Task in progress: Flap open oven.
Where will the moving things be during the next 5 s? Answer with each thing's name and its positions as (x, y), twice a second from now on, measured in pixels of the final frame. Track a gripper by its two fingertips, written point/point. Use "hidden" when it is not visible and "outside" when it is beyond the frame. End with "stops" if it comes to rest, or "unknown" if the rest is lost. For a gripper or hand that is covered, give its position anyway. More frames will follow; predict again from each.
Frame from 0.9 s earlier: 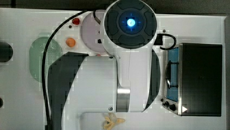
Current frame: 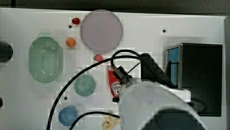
blue oven door with black handle: (173, 75) (173, 75) (173, 75) (173, 75) (173, 75) (173, 75) (173, 75) hidden hidden (155, 74) (153, 73)
robot gripper: (153, 88)/(144, 106) (161, 86)/(151, 103) (170, 86)/(159, 102) (182, 89)/(171, 104) (185, 86)/(175, 101) (183, 82)/(173, 96) (179, 78)/(170, 91) (174, 75)/(170, 85) (170, 73)/(170, 78) (154, 72)/(154, 76) (144, 72)/(144, 75)

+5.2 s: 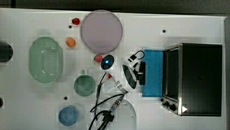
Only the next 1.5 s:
robot gripper: (142, 72)/(142, 76) (142, 72)/(142, 75) (141, 69)/(141, 76) (139, 66)/(139, 79)

